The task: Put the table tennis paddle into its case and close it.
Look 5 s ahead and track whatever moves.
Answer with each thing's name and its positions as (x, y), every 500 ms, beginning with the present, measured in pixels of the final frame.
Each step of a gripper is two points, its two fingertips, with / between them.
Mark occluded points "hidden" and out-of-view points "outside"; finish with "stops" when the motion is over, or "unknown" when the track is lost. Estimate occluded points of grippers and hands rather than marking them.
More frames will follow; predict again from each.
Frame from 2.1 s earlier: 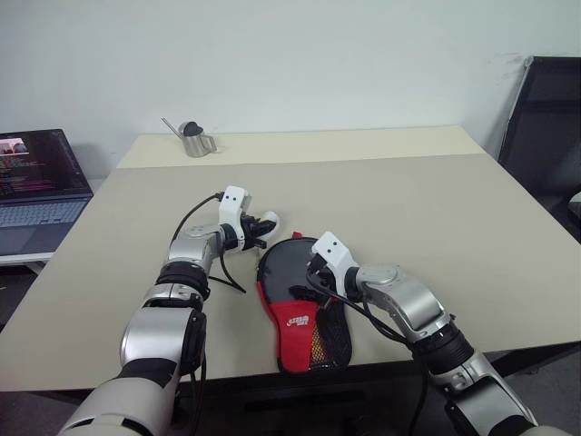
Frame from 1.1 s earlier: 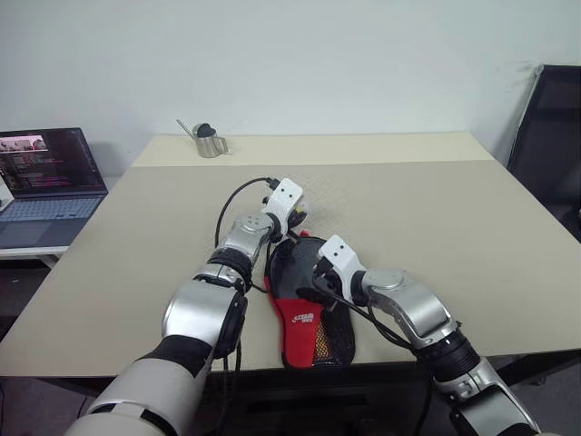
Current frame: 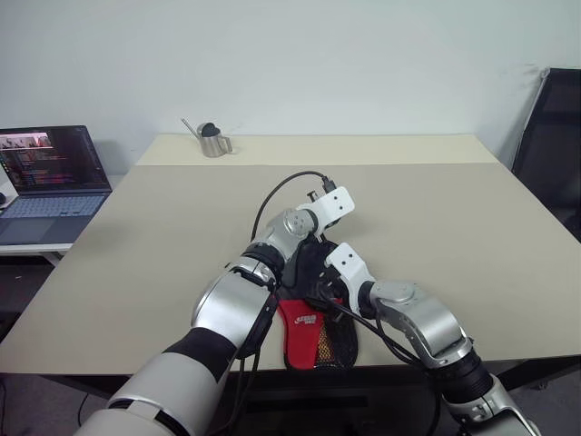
white plush zipper charm: hidden hidden hidden (327, 222) (327, 222) (327, 222) (323, 222) (321, 223) (327, 224) (338, 226) (349, 228)
left gripper: (330, 224)/(325, 221) (333, 230)/(327, 225) (337, 223)/(314, 202) (307, 240)/(292, 211) (314, 290)/(300, 256) (314, 298)/(299, 266) (312, 305)/(298, 271) (308, 306)/(293, 272) (308, 305)/(293, 271) (314, 301)/(298, 268) (319, 297)/(304, 265)
right gripper: (304, 298)/(322, 276) (300, 297)/(320, 275) (301, 292)/(321, 270) (317, 286)/(336, 261) (344, 272)/(361, 250) (332, 226)/(354, 211) (314, 210)/(332, 194) (313, 222)/(322, 208) (321, 227)/(324, 220) (333, 228)/(337, 222) (344, 230)/(349, 223)

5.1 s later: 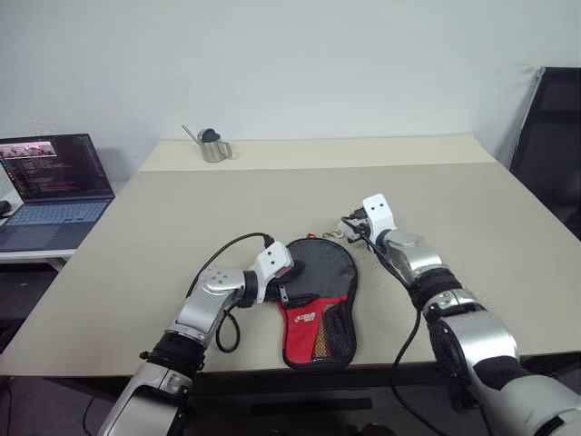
red and black paddle case: (316, 302) (320, 302) (324, 302) (324, 302) (324, 302) (324, 302) (325, 304) (326, 304) (331, 305) (338, 308) (342, 311)
white plush zipper charm: (351, 228) (381, 250) (401, 281) (396, 293) (395, 292) (396, 296) (398, 297) (400, 298) (410, 319) (418, 370) (413, 417)
left gripper: (320, 296)/(305, 264) (325, 295)/(309, 264) (330, 294)/(315, 262) (331, 293)/(316, 261) (332, 294)/(317, 261) (335, 297)/(320, 263) (338, 300)/(325, 267) (341, 300)/(331, 266) (346, 302)/(339, 267) (355, 306)/(349, 271) (362, 309)/(356, 273)
right gripper: (347, 230)/(351, 223) (379, 251)/(384, 243) (405, 284)/(411, 276) (397, 295)/(409, 286) (390, 288)/(411, 277) (387, 288)/(412, 276) (388, 294)/(411, 283) (392, 297)/(407, 290) (402, 320)/(414, 313) (409, 373)/(421, 364) (405, 423)/(418, 412)

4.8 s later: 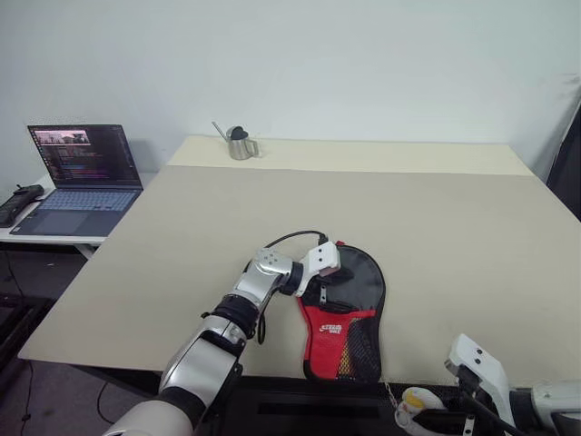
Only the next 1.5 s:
white plush zipper charm: (420, 412) (403, 423) (373, 395) (348, 384)
right gripper: (412, 418)/(424, 406) (396, 431)/(408, 421) (398, 434)/(415, 421) (383, 333)/(403, 310)

